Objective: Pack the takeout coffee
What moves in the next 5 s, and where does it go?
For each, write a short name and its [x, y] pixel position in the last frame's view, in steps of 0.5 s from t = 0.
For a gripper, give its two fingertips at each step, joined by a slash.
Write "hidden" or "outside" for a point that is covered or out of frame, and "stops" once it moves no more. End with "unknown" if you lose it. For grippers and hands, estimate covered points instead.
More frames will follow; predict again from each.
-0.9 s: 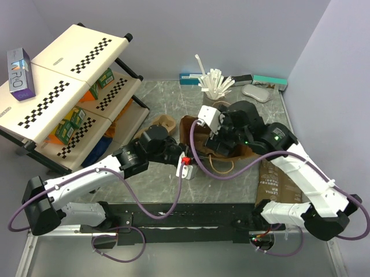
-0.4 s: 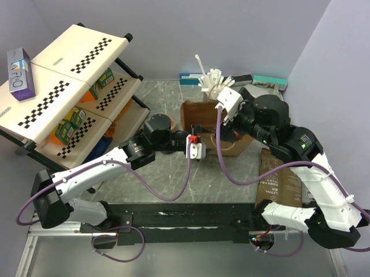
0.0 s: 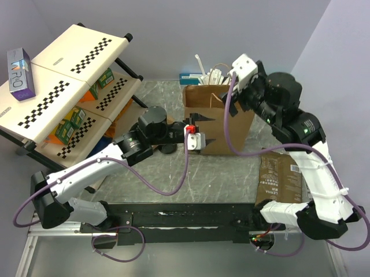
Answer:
white wrapped straw: [203, 73] [203, 73] [203, 73] [203, 73] [203, 72] [203, 72] [201, 55] [188, 65] [188, 87] [204, 111] [212, 120]
robot's left gripper: [215, 120]/[216, 139] [180, 56]/[193, 74] [185, 54]/[195, 60] [195, 62]/[202, 66] [203, 63]/[208, 66] [205, 61]/[205, 61] [205, 44]/[205, 44] [195, 41]/[195, 41] [199, 75]/[199, 76] [197, 72]/[201, 79] [153, 43]/[172, 68]
robot's right gripper: [223, 95]/[245, 77] [227, 85]/[250, 71] [235, 89]/[259, 77] [237, 97]/[259, 86] [240, 100]/[261, 91] [242, 100]/[264, 91] [242, 99]/[264, 90] [247, 98]/[271, 89] [249, 100]/[273, 90] [248, 105]/[272, 94] [264, 99]/[292, 91]

